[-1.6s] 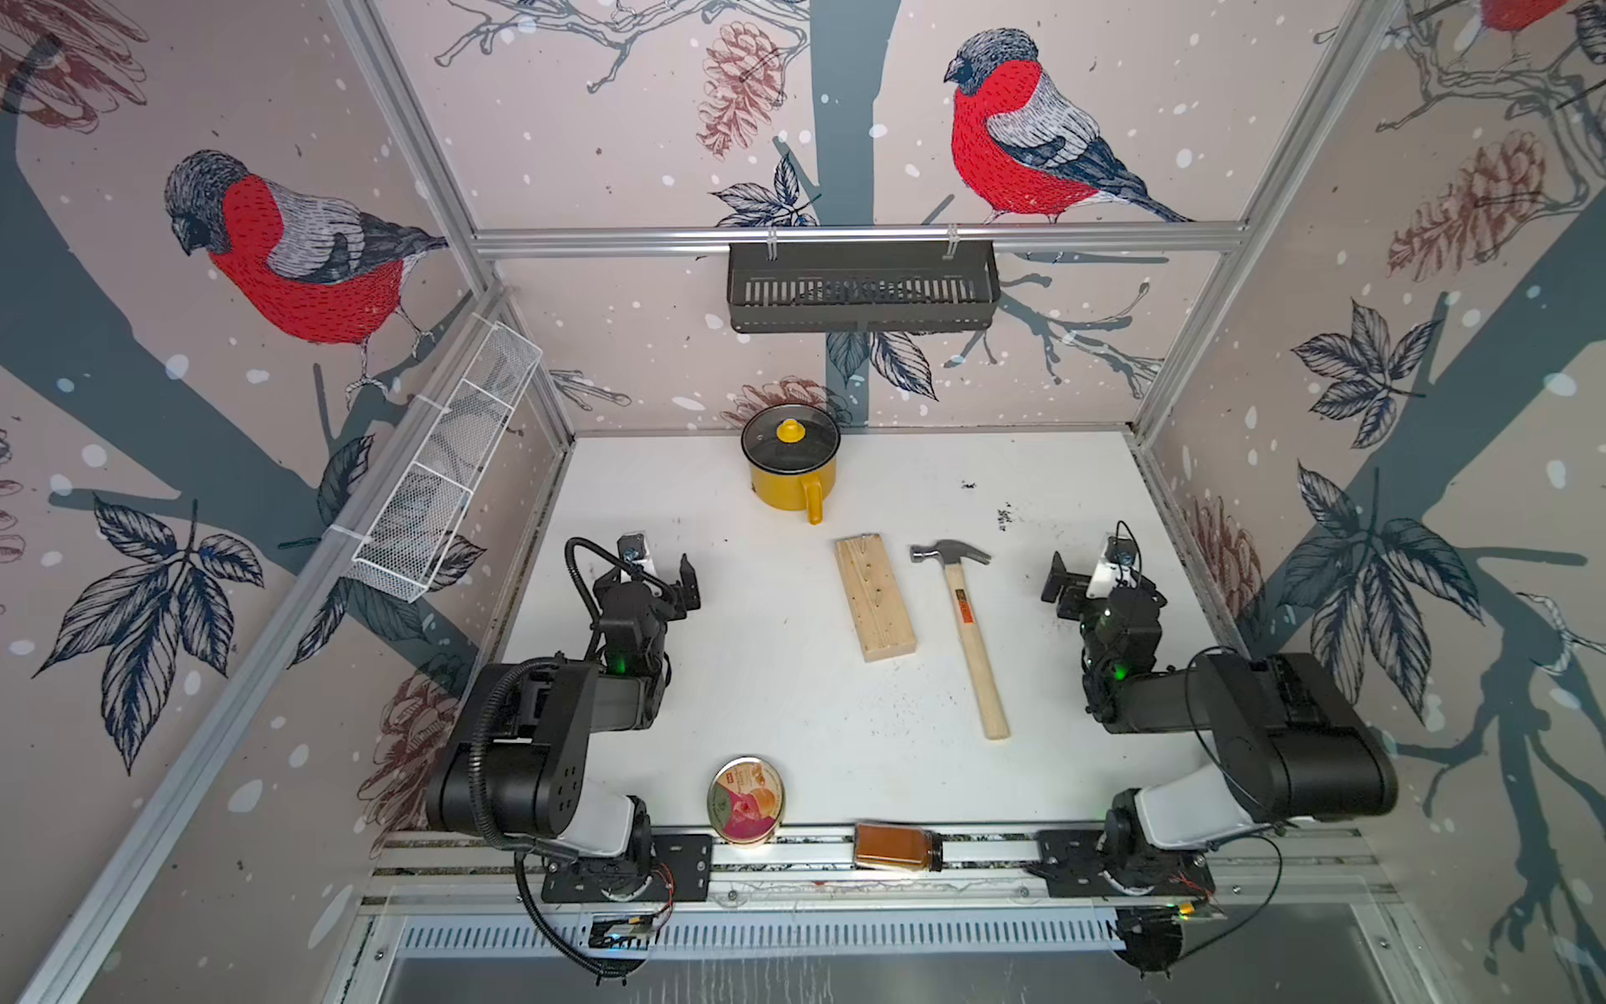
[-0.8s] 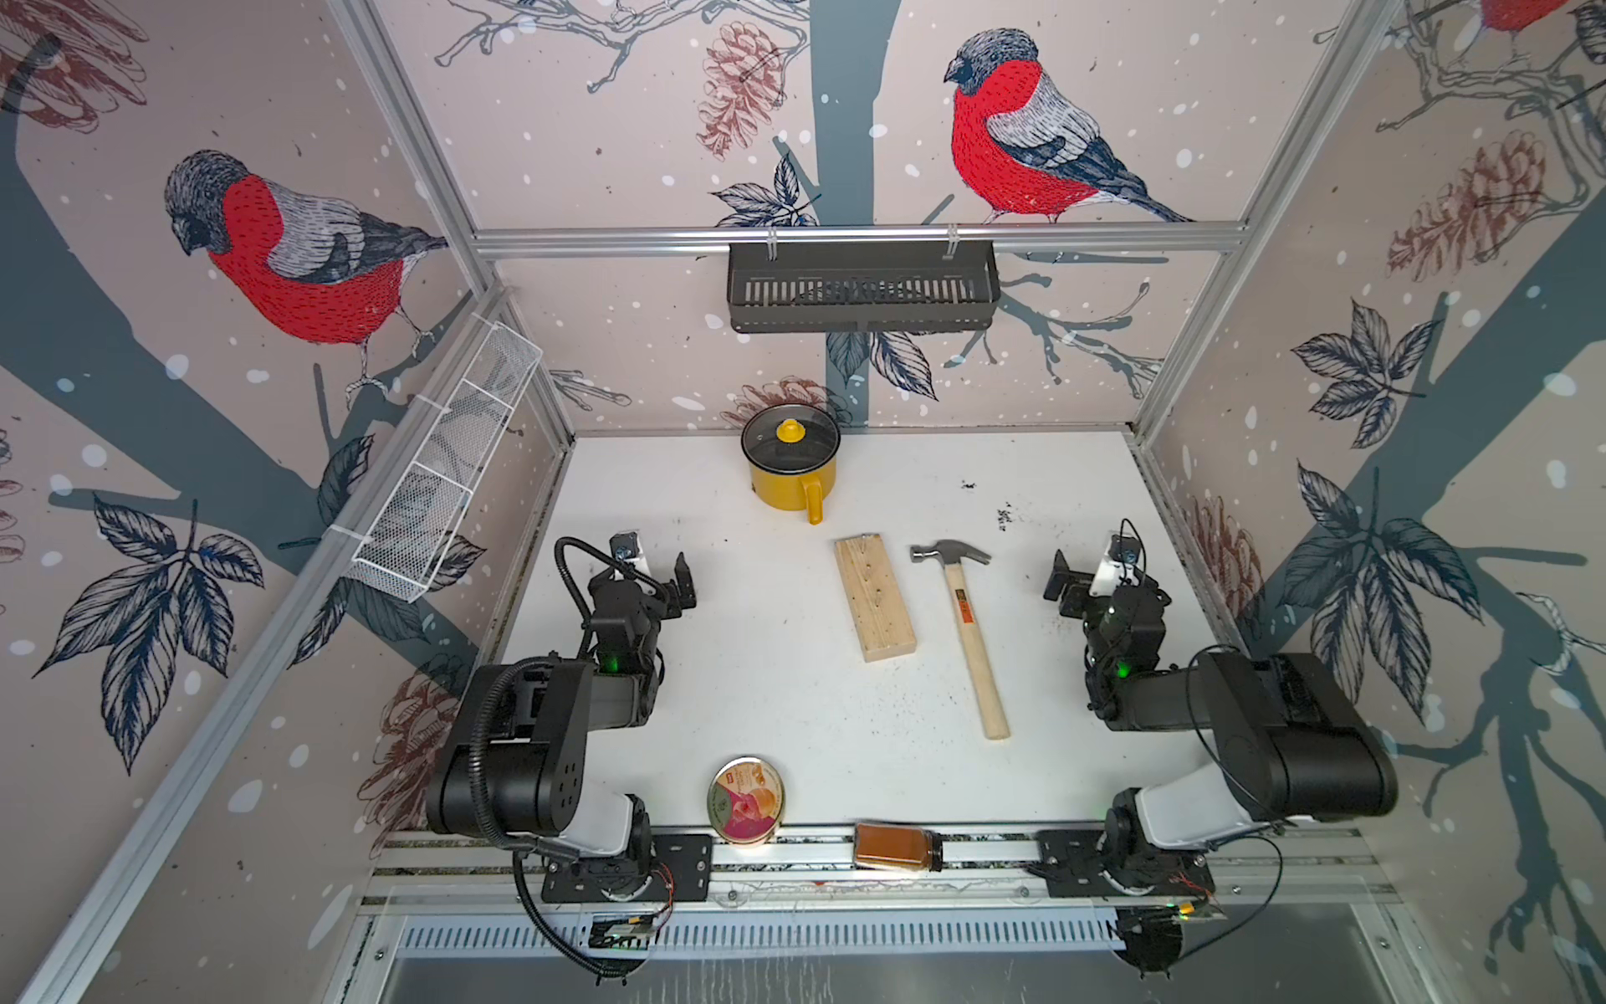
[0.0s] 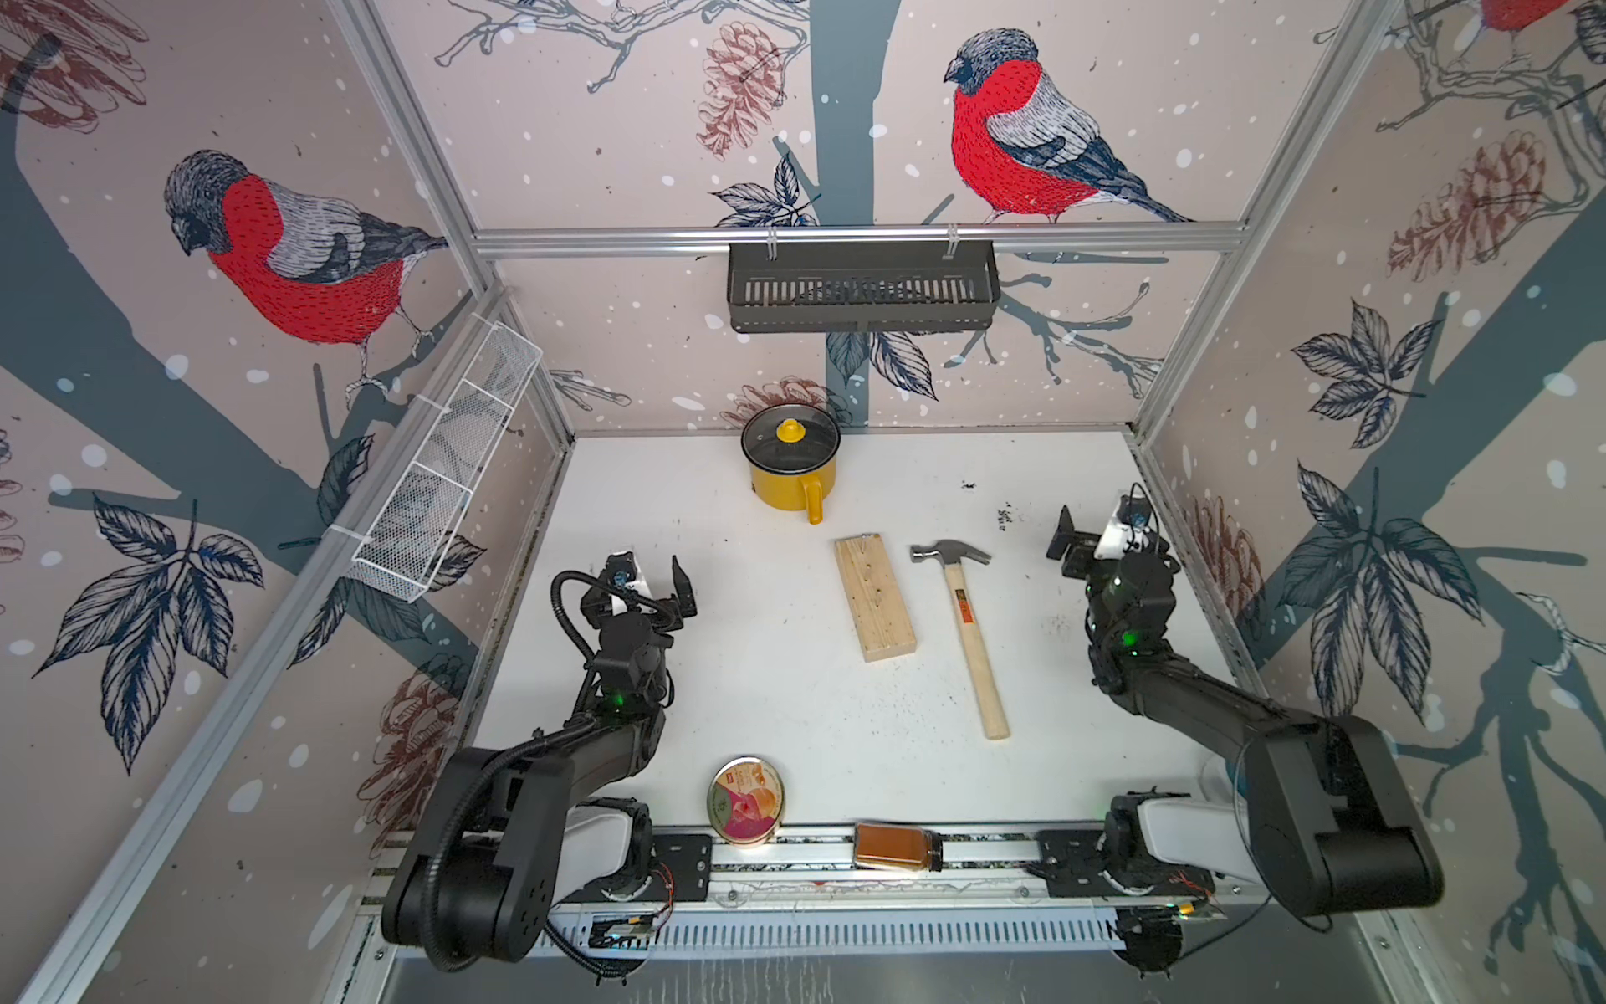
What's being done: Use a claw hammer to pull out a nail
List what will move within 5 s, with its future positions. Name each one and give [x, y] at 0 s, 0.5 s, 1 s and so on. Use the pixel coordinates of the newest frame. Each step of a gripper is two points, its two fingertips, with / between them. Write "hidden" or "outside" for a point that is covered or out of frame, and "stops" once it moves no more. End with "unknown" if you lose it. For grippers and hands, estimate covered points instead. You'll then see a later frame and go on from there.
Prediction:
robot's left gripper: [608, 572]/[672, 560] [626, 546]/[684, 526] [696, 489]/[751, 478] [737, 518]/[782, 520] [749, 537]/[791, 541] [749, 537]/[789, 541] [748, 537]/[788, 541] [747, 536]/[787, 540] [746, 536]/[787, 540] [744, 538]/[785, 542] [735, 536]/[772, 535]
robot's right gripper: [1065, 511]/[1133, 522] [1069, 477]/[1133, 506] [981, 513]/[1042, 522] [938, 550]/[993, 552] [929, 577]/[975, 577] [937, 577]/[973, 577] [938, 573]/[965, 573] [940, 572]/[960, 572] [943, 573]/[960, 572] [947, 558]/[965, 558] [948, 529]/[967, 526]

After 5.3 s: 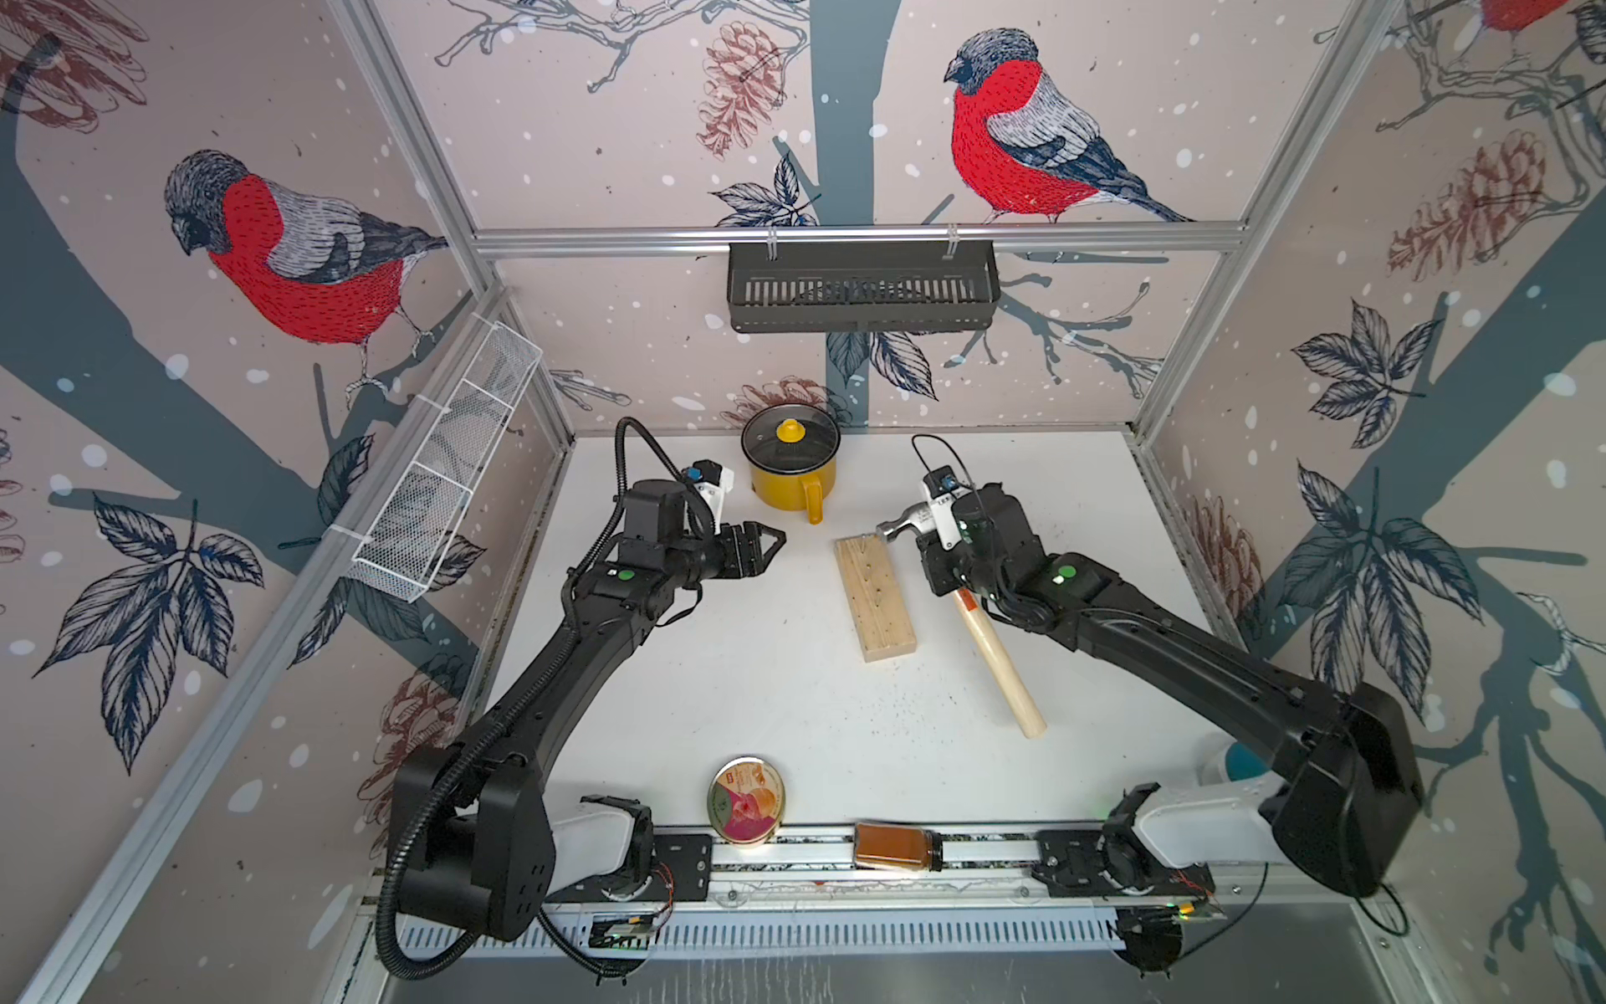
claw hammer with wooden handle: [971, 620] [941, 629] [911, 638] [903, 635] [903, 630] [903, 630] [901, 624] [897, 620] stops
robot's left gripper: [750, 538]/[784, 537] [776, 540]/[804, 537] [798, 547]/[820, 544] [815, 553]/[831, 551] stops
robot's right gripper: [921, 541]/[939, 533] [884, 572]/[899, 558] [846, 584]/[860, 568] [836, 584]/[850, 567] [834, 582]/[848, 565] [836, 581]/[850, 564] [832, 577]/[845, 559] [827, 578]/[840, 559] [827, 577]/[840, 559] [825, 577]/[837, 558] [826, 579]/[850, 547]

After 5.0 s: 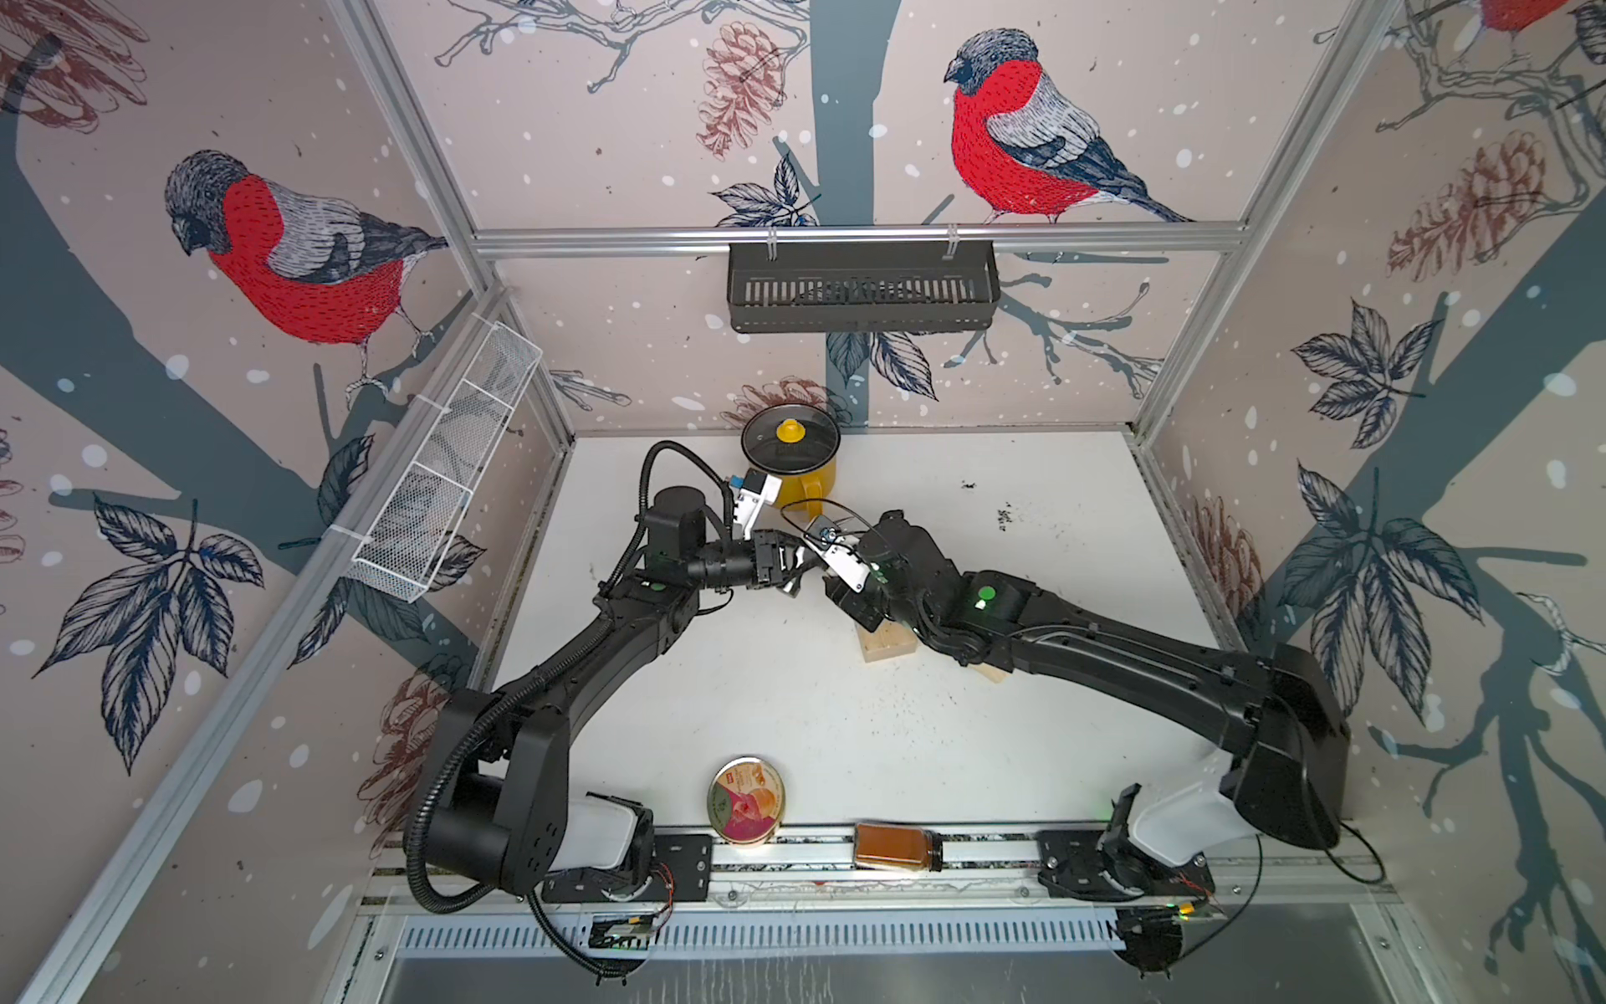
claw hammer with wooden handle: [896, 610] [896, 607] [897, 596] [900, 575] [894, 535] [887, 495] [890, 483] [894, 471] stops
robot's left gripper: [825, 554]/[829, 552] [825, 553]/[828, 551] [815, 543]/[818, 541] [809, 536]/[812, 532] [803, 510]/[804, 504] [793, 488]/[793, 481] [804, 484]/[803, 477] [809, 480]/[807, 473] [818, 485]/[815, 478] stops
robot's right gripper: [826, 579]/[850, 547] [828, 587]/[859, 546] [835, 591]/[873, 544] [858, 570]/[915, 525] [894, 523]/[953, 513] [884, 528]/[930, 531] [898, 524]/[918, 531] [902, 518]/[913, 527] [894, 500]/[900, 511] [882, 493]/[883, 503] [876, 482]/[875, 492]

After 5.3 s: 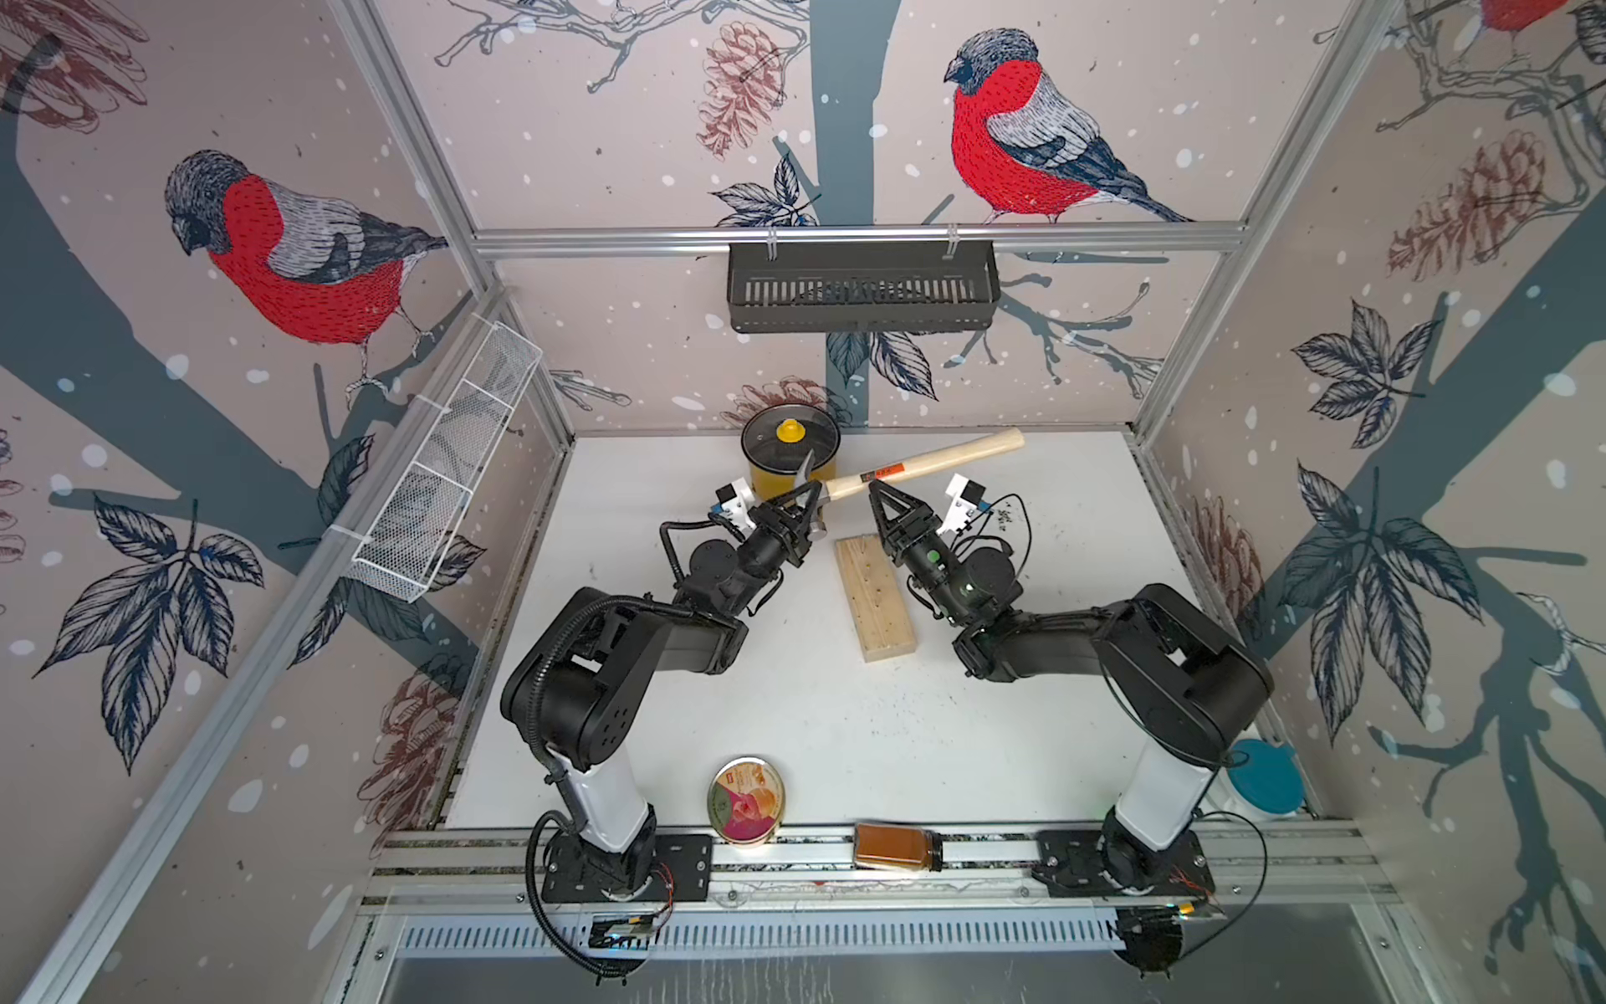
robot's left gripper: [822, 491]/[819, 483] [826, 493]/[823, 485] [826, 497]/[823, 489] [830, 504]/[827, 496] [834, 515]/[832, 507] [838, 523]/[836, 515] stops
robot's right gripper: [873, 483]/[873, 493] [868, 477]/[867, 487] [866, 473]/[864, 483] [864, 465]/[863, 476] [864, 464]/[863, 474] [860, 465]/[860, 473] [858, 467]/[858, 474] [856, 464]/[856, 471] [858, 462]/[858, 469] [860, 461]/[860, 467] [873, 452]/[873, 458]

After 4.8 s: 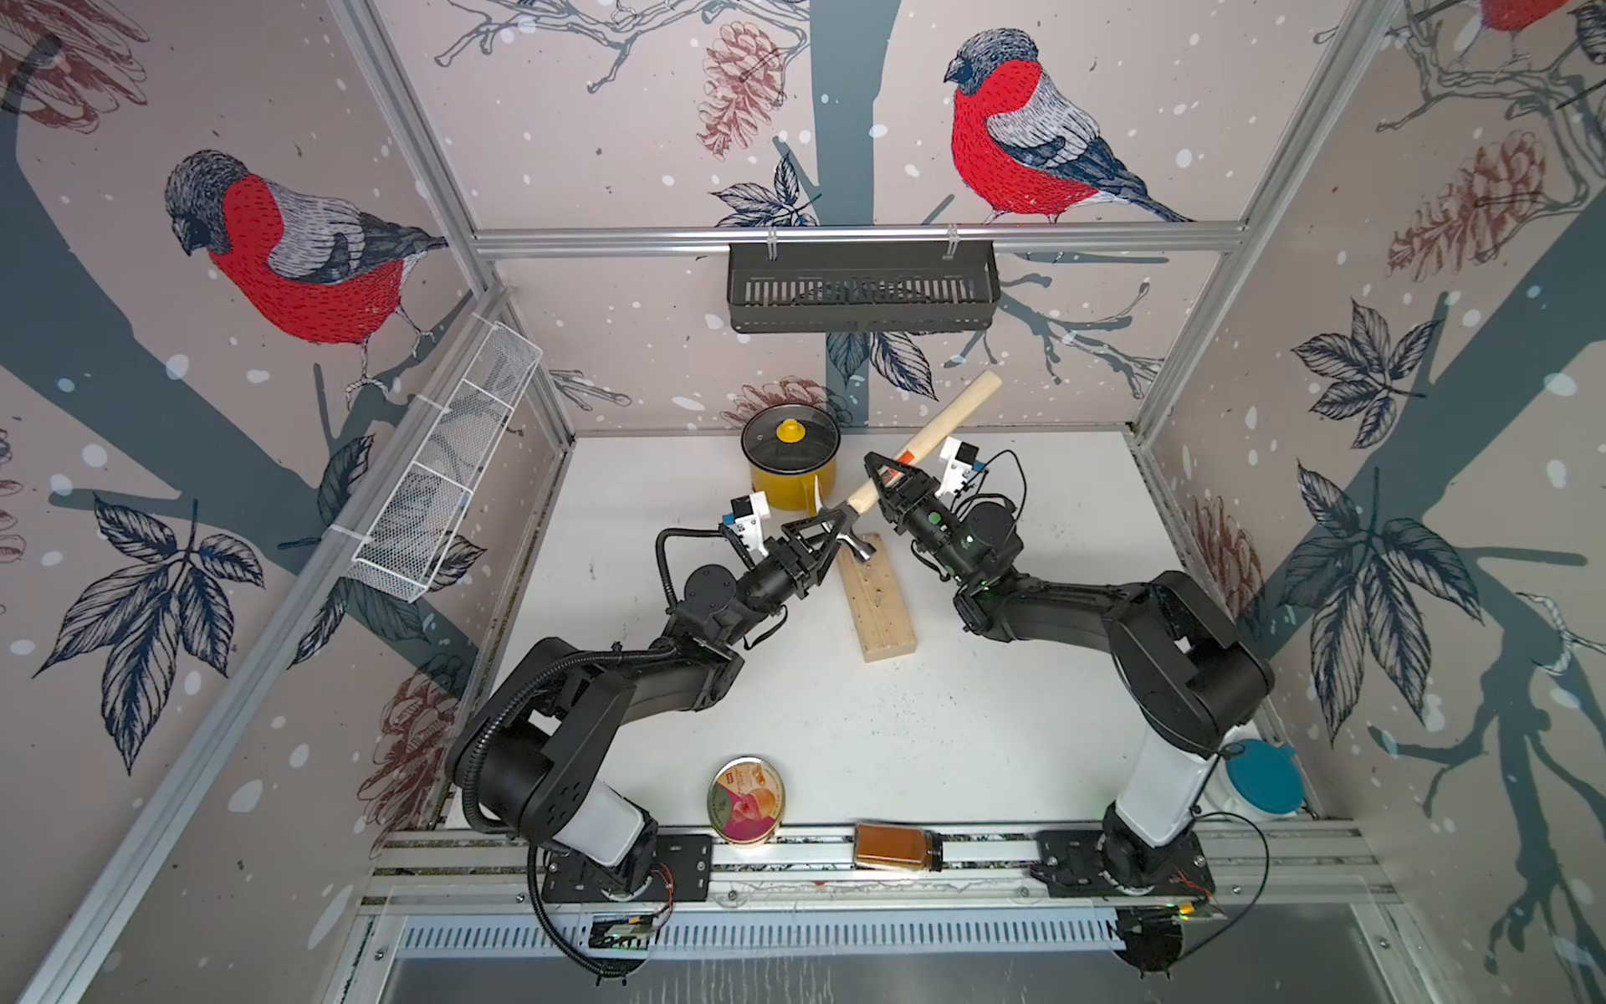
claw hammer with wooden handle: [911, 454] [927, 444] [943, 432] [937, 435] [915, 449] [897, 465] [878, 478] [863, 482] stops
robot's left gripper: [843, 530]/[843, 515] [833, 526]/[840, 511] [808, 517]/[824, 503] [808, 510]/[833, 503] [824, 521]/[846, 516] [841, 529]/[859, 526] [852, 532]/[866, 531] [858, 541]/[867, 540] stops
robot's right gripper: [869, 455]/[869, 461] [882, 444]/[882, 449] [898, 433]/[900, 438] [894, 442]/[902, 444] [886, 470]/[901, 467] [871, 490]/[886, 484] [858, 504]/[873, 496] [846, 508]/[860, 499] stops

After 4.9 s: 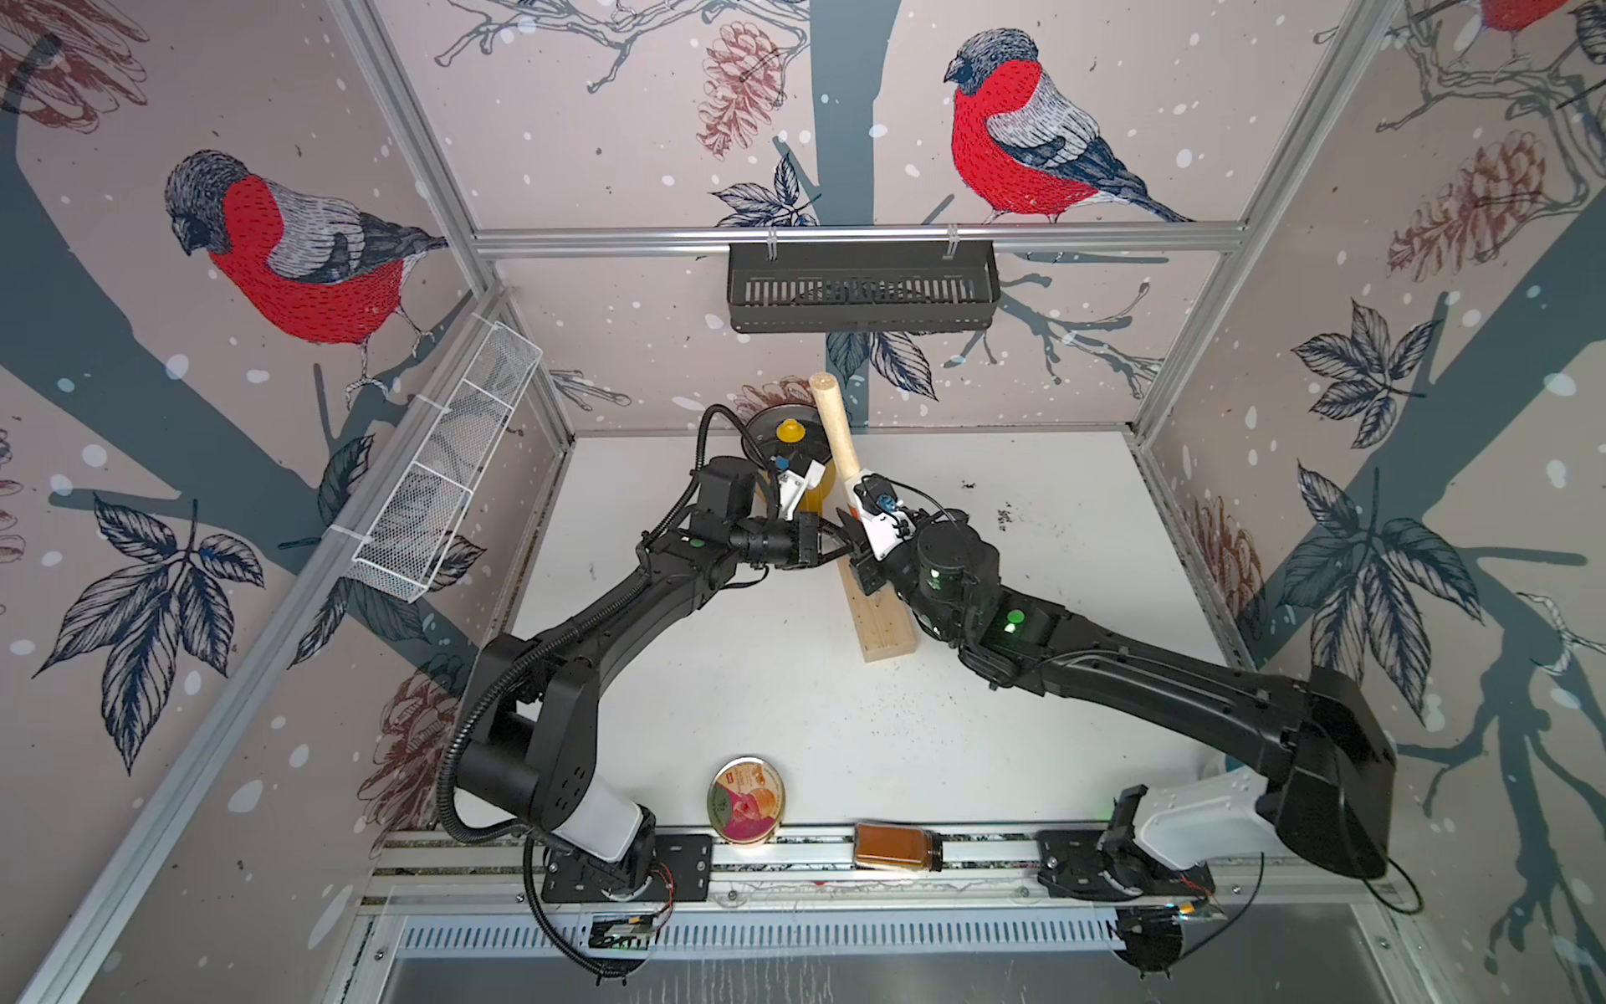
claw hammer with wooden handle: [856, 487] [856, 489] [860, 497] [865, 505] [870, 511] [875, 515] [881, 520] [881, 522] [878, 525] stops
robot's left gripper: [858, 544]/[861, 543] [856, 546]/[859, 546] [855, 553]/[857, 552] [855, 555]/[857, 554] [853, 561]/[856, 560] [850, 563]/[852, 562] [845, 554]/[848, 554] [842, 556]/[845, 556] [836, 557]/[838, 557] stops
robot's right gripper: [838, 511]/[852, 501] [838, 515]/[852, 505] [836, 508]/[855, 495] [832, 497]/[855, 482] [837, 477]/[862, 460] [841, 474]/[867, 456] [846, 474]/[870, 457] [848, 474]/[874, 456] [846, 480]/[870, 463] stops

